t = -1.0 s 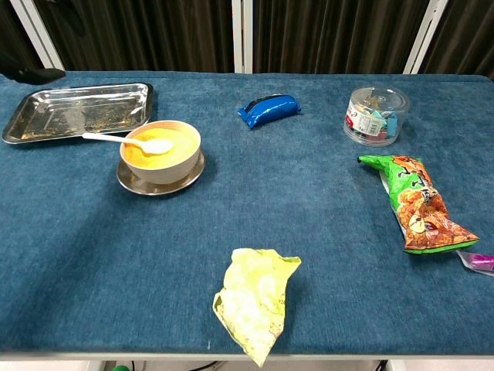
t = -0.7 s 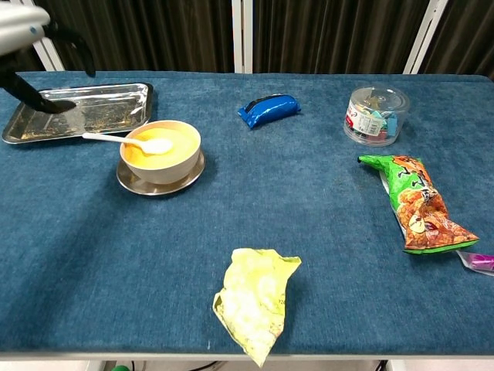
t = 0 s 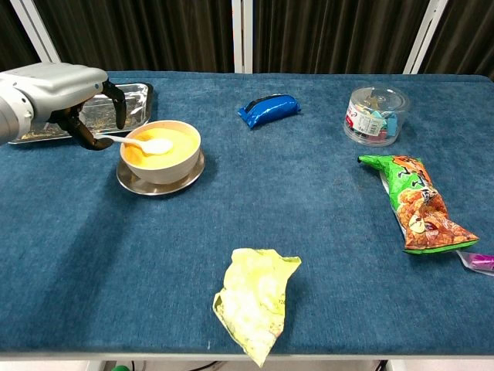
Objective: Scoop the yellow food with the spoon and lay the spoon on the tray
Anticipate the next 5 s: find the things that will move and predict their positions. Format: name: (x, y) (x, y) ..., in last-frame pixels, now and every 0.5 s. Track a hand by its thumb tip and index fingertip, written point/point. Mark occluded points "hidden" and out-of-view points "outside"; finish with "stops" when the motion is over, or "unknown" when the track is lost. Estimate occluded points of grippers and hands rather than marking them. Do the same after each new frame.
white plastic spoon: (133, 142) (133, 142) (131, 144) (126, 134) (135, 123) (134, 121) (133, 123) (142, 130) (129, 129) (114, 121) (123, 117)
five-fingered robot hand: (111, 141)/(120, 127) (109, 144)/(116, 134) (109, 143)/(116, 135) (101, 132)/(107, 124) (109, 112)/(116, 103) (114, 107)/(120, 97) (119, 111)/(124, 100) (130, 118)/(135, 107) (104, 119)/(110, 109) (85, 108)/(92, 99) (100, 103)/(107, 94)

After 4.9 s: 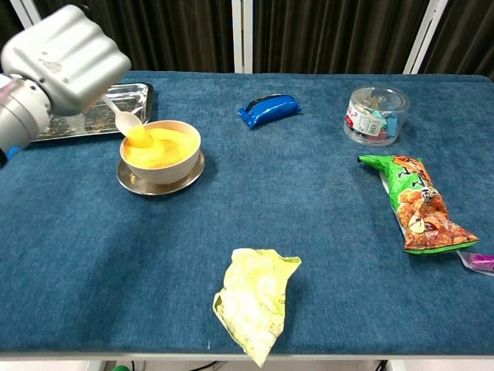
white plastic spoon: (120, 115) (135, 126) (136, 133) (124, 129) (117, 106) (132, 108) (135, 106) (125, 92) (93, 83) (70, 95) (68, 118)
five-fingered robot hand: (96, 100)/(103, 91) (116, 113)/(122, 103) (115, 124)/(121, 114) (98, 118)/(103, 109) (88, 90)/(95, 81) (115, 96)/(121, 85) (120, 93)/(126, 83) (104, 83)/(107, 72) (66, 80)/(63, 69) (46, 96)/(47, 87) (48, 86)/(52, 67)

